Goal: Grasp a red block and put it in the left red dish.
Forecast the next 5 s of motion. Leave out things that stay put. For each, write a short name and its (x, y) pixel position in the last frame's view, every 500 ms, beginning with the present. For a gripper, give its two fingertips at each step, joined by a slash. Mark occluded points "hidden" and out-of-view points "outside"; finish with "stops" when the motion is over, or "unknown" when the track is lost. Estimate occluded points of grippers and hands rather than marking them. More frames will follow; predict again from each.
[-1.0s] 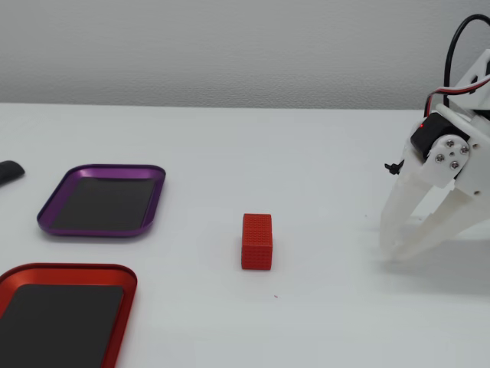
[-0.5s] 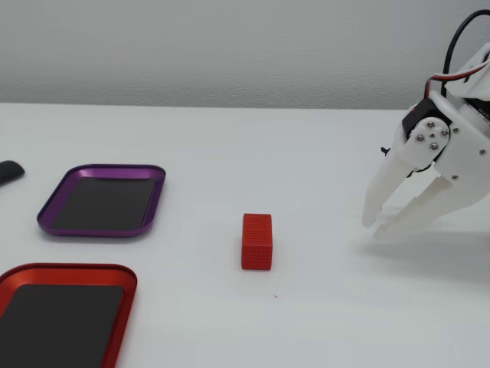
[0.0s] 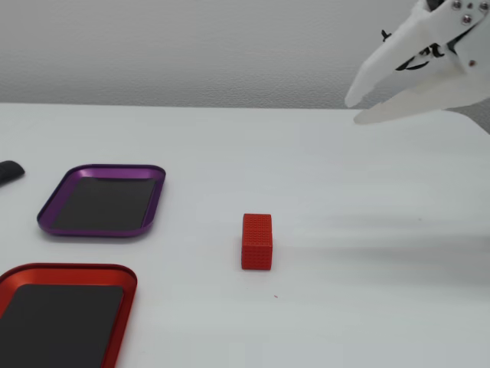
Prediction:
red block: (257, 241) (257, 241) (257, 241) (258, 227) (262, 157) (250, 121) (173, 220) (101, 308) (51, 343) (17, 345) (5, 351)
white robot gripper: (348, 105)/(355, 120) (250, 161)/(343, 192) (228, 236)/(323, 246) (218, 226)/(295, 241) (232, 153)/(286, 176) (227, 115)/(265, 142) (148, 213)/(195, 235) (73, 303)/(127, 321) (27, 341)/(77, 362) (43, 284)/(83, 314) (124, 81)/(158, 149)

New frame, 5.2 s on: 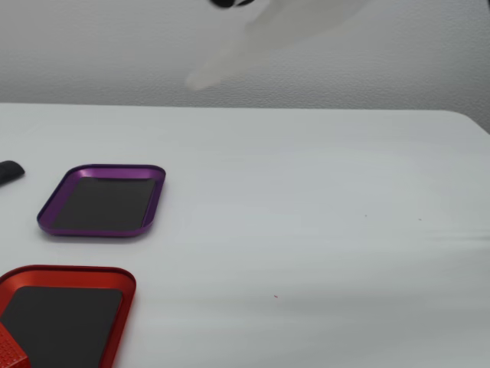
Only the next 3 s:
white robot gripper: (157, 0)/(188, 84) (289, 5)/(323, 74) (318, 121)/(362, 185) (333, 211)/(371, 245) (364, 235)/(378, 249) (371, 240)/(379, 250) (371, 240)/(379, 250)

